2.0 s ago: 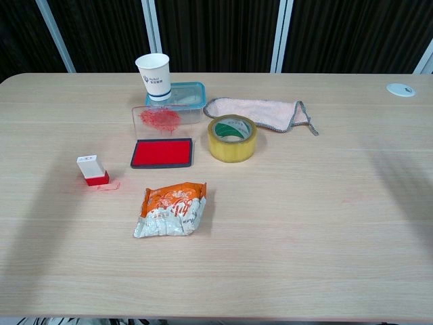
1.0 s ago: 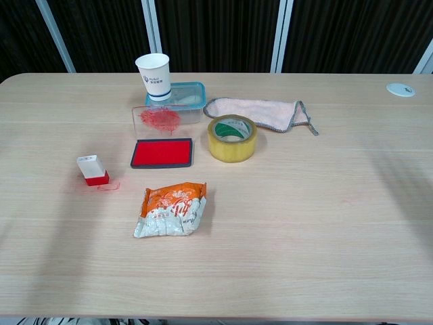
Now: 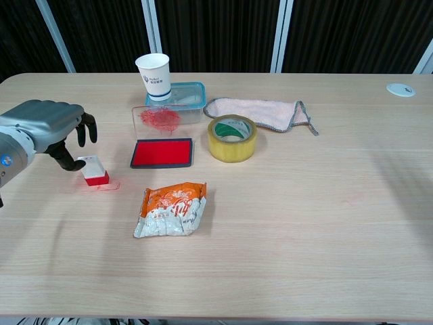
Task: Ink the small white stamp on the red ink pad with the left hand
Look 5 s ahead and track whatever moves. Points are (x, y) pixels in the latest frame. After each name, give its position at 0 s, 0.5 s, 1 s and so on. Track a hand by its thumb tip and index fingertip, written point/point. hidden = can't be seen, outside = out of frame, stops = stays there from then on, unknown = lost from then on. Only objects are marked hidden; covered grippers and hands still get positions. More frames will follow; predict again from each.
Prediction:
small white stamp with red base: (93, 171) (93, 171) (93, 171) (94, 170) (98, 164) (115, 147) (150, 131) (150, 138) (145, 143) stops
left robot hand: (83, 163)/(94, 140) (86, 171)/(95, 152) (89, 174)/(97, 157) (91, 172)/(99, 158) (97, 166)/(104, 153) (114, 148)/(121, 137) (150, 131)/(157, 121) (150, 139)/(158, 129) (146, 144)/(154, 134) (145, 148)/(153, 137) (145, 148)/(153, 137)

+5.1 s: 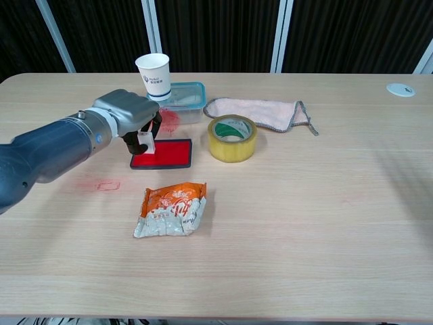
small white stamp with red base: (143, 146) (141, 147) (141, 148) (141, 144) (117, 132) (81, 155) (87, 164) (95, 168) (100, 172) stops
left robot hand: (145, 148)/(153, 137) (143, 149)/(150, 139) (144, 151)/(151, 140) (144, 145)/(151, 135) (118, 134)/(125, 123) (83, 157)/(90, 145) (88, 167)/(95, 155) (96, 171)/(103, 160) (100, 175)/(106, 163) (97, 177)/(104, 166) (89, 184)/(108, 151)

